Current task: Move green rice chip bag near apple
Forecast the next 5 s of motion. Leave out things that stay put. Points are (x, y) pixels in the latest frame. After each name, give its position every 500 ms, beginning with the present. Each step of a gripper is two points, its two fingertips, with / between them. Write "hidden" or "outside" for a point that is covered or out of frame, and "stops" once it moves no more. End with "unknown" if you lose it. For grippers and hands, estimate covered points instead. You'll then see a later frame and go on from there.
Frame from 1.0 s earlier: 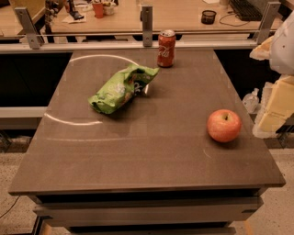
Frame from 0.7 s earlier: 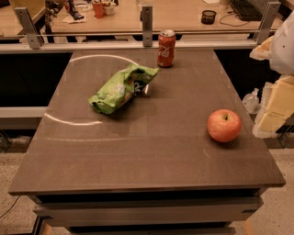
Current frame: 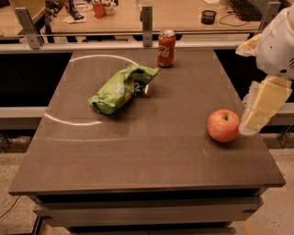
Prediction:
green rice chip bag: (123, 89) (123, 89) (123, 89) (123, 89) (123, 89) (123, 89) (123, 89) (123, 89) (123, 89) (117, 87) (111, 84)
robot gripper: (236, 52)/(243, 132) (217, 48)/(230, 131) (198, 42)/(217, 125) (190, 35)/(211, 118) (174, 28)/(196, 109) (153, 23)/(179, 99) (140, 22)/(167, 95) (126, 28)/(153, 97) (113, 35)/(142, 99) (111, 48)/(135, 94) (109, 61)/(128, 89)

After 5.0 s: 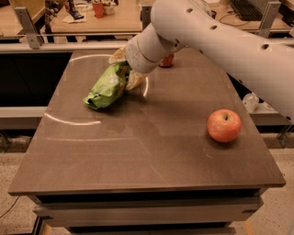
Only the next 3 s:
green rice chip bag: (111, 84) (109, 83) (110, 82) (119, 80) (135, 74) (157, 77) (176, 83)
robot gripper: (109, 61)/(128, 89) (112, 64)/(125, 83) (113, 65)/(123, 79) (122, 63)/(133, 77) (139, 56)/(150, 72) (161, 57)/(170, 71) (182, 62)/(189, 76)

